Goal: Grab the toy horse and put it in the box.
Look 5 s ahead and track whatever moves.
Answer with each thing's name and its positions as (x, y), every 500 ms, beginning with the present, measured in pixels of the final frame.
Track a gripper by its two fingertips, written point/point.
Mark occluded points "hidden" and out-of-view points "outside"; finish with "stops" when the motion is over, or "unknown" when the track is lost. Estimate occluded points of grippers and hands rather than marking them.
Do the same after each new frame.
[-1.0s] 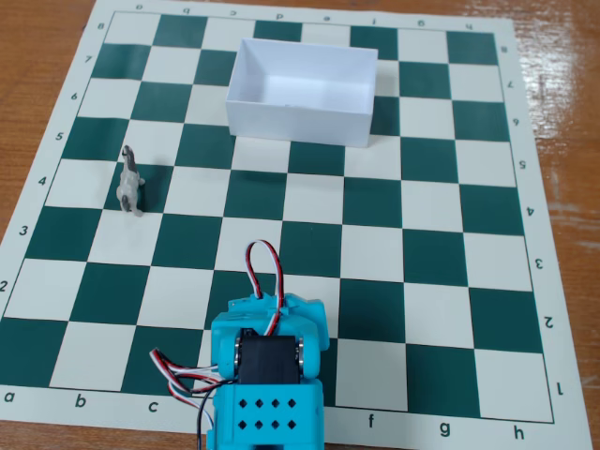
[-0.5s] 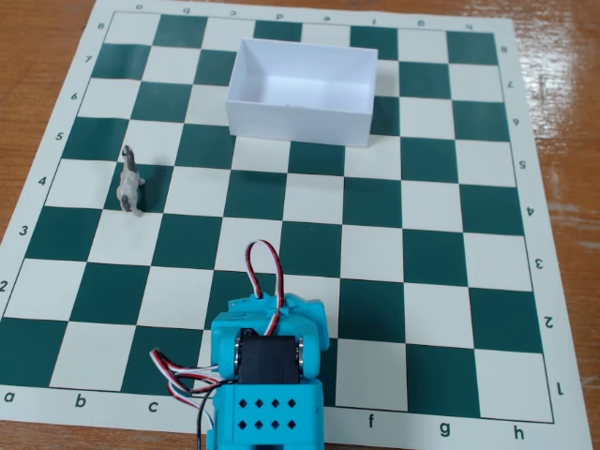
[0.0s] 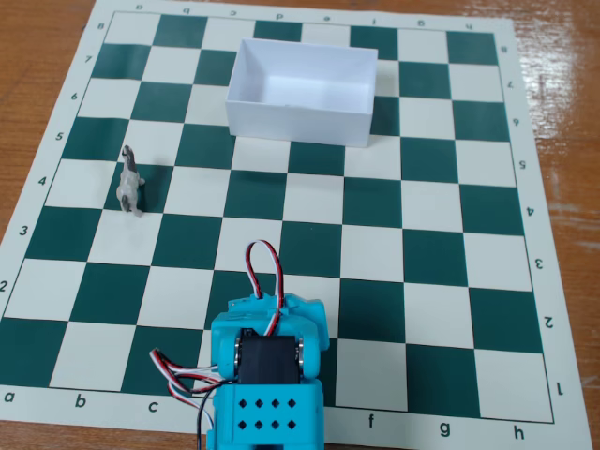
gripper: outside outside outside (227, 277)/(231, 244) (174, 278)/(169, 227) (174, 283)/(167, 233) (183, 272)/(178, 224) (173, 259)/(168, 216) (169, 262)/(169, 259) (179, 145)/(179, 142) (297, 22)/(298, 20)

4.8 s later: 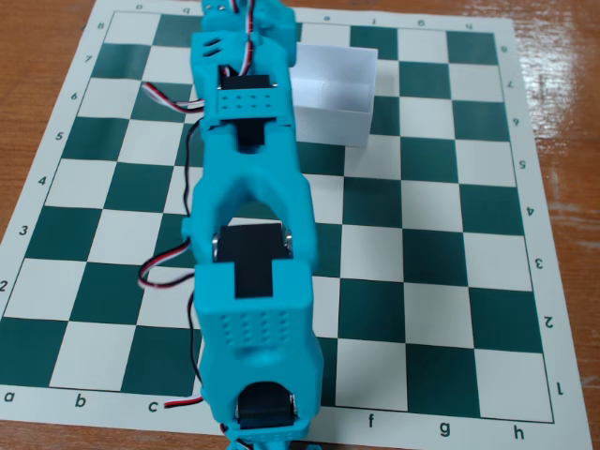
gripper: (245, 52)/(245, 49) (334, 1)/outside (337, 2)/outside (323, 114)/(323, 114) (277, 415)/(277, 415) outside outside stops

